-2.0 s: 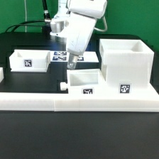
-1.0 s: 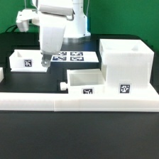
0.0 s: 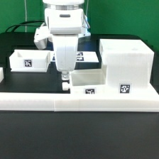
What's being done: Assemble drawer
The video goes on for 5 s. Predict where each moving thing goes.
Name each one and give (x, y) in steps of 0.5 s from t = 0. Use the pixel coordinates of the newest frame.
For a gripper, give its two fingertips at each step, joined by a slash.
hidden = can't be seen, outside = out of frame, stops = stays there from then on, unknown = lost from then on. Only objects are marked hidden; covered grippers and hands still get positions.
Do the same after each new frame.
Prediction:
white drawer with knob: (88, 84) (95, 84) (95, 84) (98, 84) (102, 84) (107, 84) (110, 84) (113, 84) (115, 84) stops
gripper: (63, 77)/(62, 65) (76, 77)/(77, 65) (71, 77)/(71, 65) (64, 79)/(64, 66) (81, 87)/(79, 72) (83, 87)/(83, 72) (95, 89)/(91, 73) (89, 88)/(86, 72) (68, 72)/(67, 59) (59, 56)/(62, 50) (50, 55)/(60, 51)

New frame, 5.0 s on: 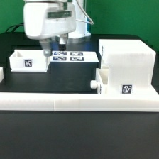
white drawer with knob: (30, 61) (30, 61) (30, 61) (30, 61) (30, 61) (30, 61) (30, 61) (31, 61) (32, 61) (36, 59) (43, 57)
gripper: (50, 55)/(60, 51) (33, 50)/(52, 49) (33, 51)/(56, 50) (34, 53)/(56, 52) (35, 53)/(56, 52) (36, 60)/(57, 58) (35, 63)/(56, 61) (42, 62)/(49, 62) (45, 62)/(47, 62) (54, 57)/(56, 57) (58, 54)/(59, 53)

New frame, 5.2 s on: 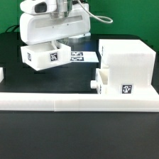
white drawer with knob: (46, 55) (53, 57) (61, 59) (67, 61) (72, 63) (77, 66) (83, 68) (86, 70) (86, 70) (87, 70) (88, 70)
gripper: (58, 54)/(59, 54) (57, 57)/(58, 56) (57, 58)/(57, 57) (58, 57)/(58, 57) (65, 60)/(65, 60) (67, 63)/(67, 63) (74, 65)/(74, 65) (75, 67)/(75, 66) (75, 67)/(75, 66) (77, 67)/(77, 66) (77, 67)/(76, 67)

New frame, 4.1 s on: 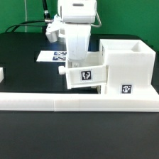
white drawer with knob: (86, 70) (87, 70) (88, 70) (89, 70) (89, 70) (90, 69) (90, 69) (88, 69) (91, 68) (94, 68) (95, 68)
white drawer housing box: (127, 68) (127, 68) (127, 68) (127, 68) (127, 68) (127, 68) (127, 68) (124, 68) (125, 68) (127, 68) (127, 68)
gripper: (75, 67)/(75, 66) (77, 67)/(77, 66) (77, 67)/(77, 67) (79, 67)/(79, 67) (80, 67)/(80, 66) (82, 66)/(82, 66) (83, 65)/(83, 65) (83, 66)/(82, 65) (83, 66)/(83, 65) (87, 64)/(87, 58) (70, 46)/(69, 39)

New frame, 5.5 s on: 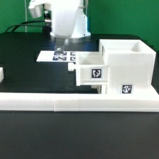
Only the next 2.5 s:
white drawer with knob: (116, 84) (116, 84) (116, 83) (116, 83) (114, 83) (108, 83)
white drawer with knob: (95, 68) (95, 68) (101, 68) (110, 67) (115, 67) (109, 67)
white drawer housing box: (127, 68) (127, 68) (127, 67) (127, 67) (126, 67) (119, 67)
gripper: (58, 51)/(56, 43) (52, 60)/(51, 50) (73, 68)/(73, 56) (90, 71)/(89, 59) (89, 68)/(89, 56) (71, 65)/(72, 53)

